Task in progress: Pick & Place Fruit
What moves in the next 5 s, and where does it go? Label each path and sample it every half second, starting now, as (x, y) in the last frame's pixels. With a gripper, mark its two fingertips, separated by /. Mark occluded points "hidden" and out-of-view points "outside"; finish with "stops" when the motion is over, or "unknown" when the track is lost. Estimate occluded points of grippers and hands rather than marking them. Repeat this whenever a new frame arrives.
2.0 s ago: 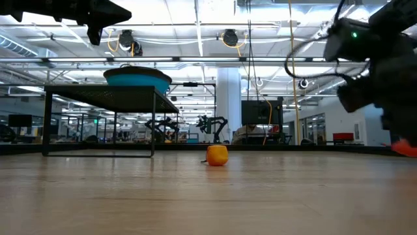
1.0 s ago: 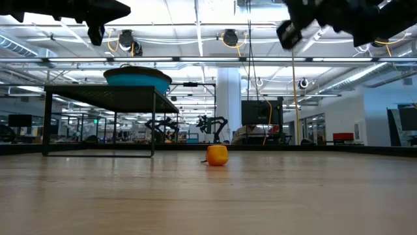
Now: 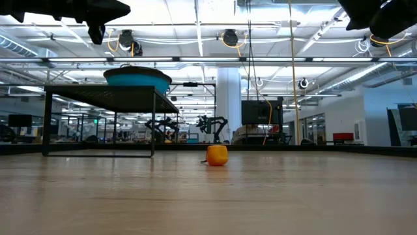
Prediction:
red-orange toy fruit: hidden hidden (261, 35) (260, 56) (260, 56) (257, 40) (258, 17) (261, 10) stops
robot's left gripper: (130, 10)/(130, 8) (130, 10)/(130, 9) (130, 10)/(130, 9) outside outside outside outside (261, 4)/outside (262, 1)/outside (267, 5)/outside (268, 3)/(268, 2)
robot's right gripper: outside outside (258, 27)/(256, 37) (256, 57)/(258, 64) (256, 58)/(258, 62) (253, 42)/(254, 47) (255, 17)/(253, 24) (258, 9)/(256, 16) stops

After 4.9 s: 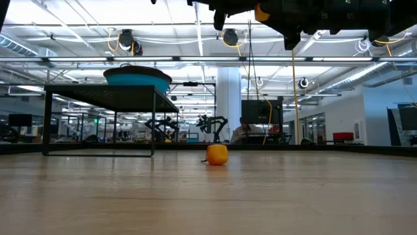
red-orange toy fruit: (261, 11) (257, 7) (223, 12) (175, 17) (153, 41) (142, 55) (139, 60) hidden hidden hidden hidden
robot's left gripper: (268, 3)/(269, 2) outside (236, 7)/(236, 7) (184, 12)/(184, 12) (161, 39)/(161, 39) (150, 55)/(150, 55) (144, 60)/(144, 60) (152, 75)/(152, 75) (153, 77)/(154, 77) (150, 77)/(155, 75) (151, 46)/(152, 45)
robot's right gripper: (260, 7)/(257, 15) outside/(258, 13) (269, 3)/(260, 27) (268, 14)/(261, 31) (265, 26)/(265, 26) (265, 26)/(265, 27) (265, 26)/(265, 27) (265, 27)/(265, 27) (263, 29)/(263, 29) (262, 31)/(262, 31) (263, 36)/(262, 36)

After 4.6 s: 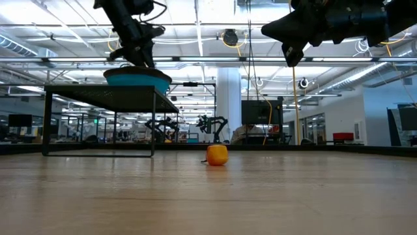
robot's left gripper: (149, 73)/(154, 71) (151, 38)/(152, 37) (145, 18)/(145, 18) (138, 10)/(138, 9) (129, 10)/(129, 10) (119, 5)/(119, 5) outside stops
robot's right gripper: (262, 31)/(262, 31) (264, 38)/(263, 39) (296, 18)/(296, 18) outside outside outside outside outside outside outside outside

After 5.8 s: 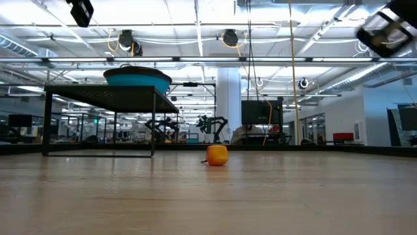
robot's right gripper: outside outside outside outside outside outside (272, 22)/(275, 30) (255, 33)/(258, 45) outside outside outside

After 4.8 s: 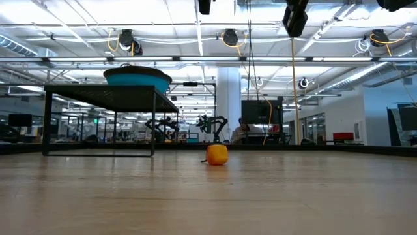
yellow-orange toy fruit: hidden hidden hidden hidden hidden (215, 3) (201, 21) (175, 36) (162, 40) (160, 53) (159, 65)
robot's left gripper: outside outside outside outside outside outside (200, 21)/(200, 21) (178, 42)/(178, 42) (152, 37)/(152, 37) (155, 43)/(155, 43) (162, 60)/(162, 60)
robot's right gripper: outside outside outside outside outside outside/(253, 6) (261, 18)/(260, 25) (268, 25)/(268, 26) (273, 35)/(273, 35) (263, 42)/(263, 42) (282, 30)/(282, 30)

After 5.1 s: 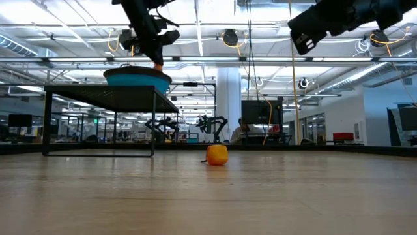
robot's left gripper: (162, 64)/(162, 64) (162, 73)/(162, 73) (164, 81)/(164, 81) (163, 81)/(165, 82) (165, 48)/(173, 46) outside outside (214, 34)/(227, 20) (212, 101)/(228, 91) (215, 125)/(229, 117) (210, 128)/(224, 121)
robot's right gripper: (288, 27)/(288, 27) (311, 30)/(311, 30) (313, 32)/(313, 32) (313, 31)/(313, 31) (313, 30)/(313, 30) (319, 24)/(319, 24) stops

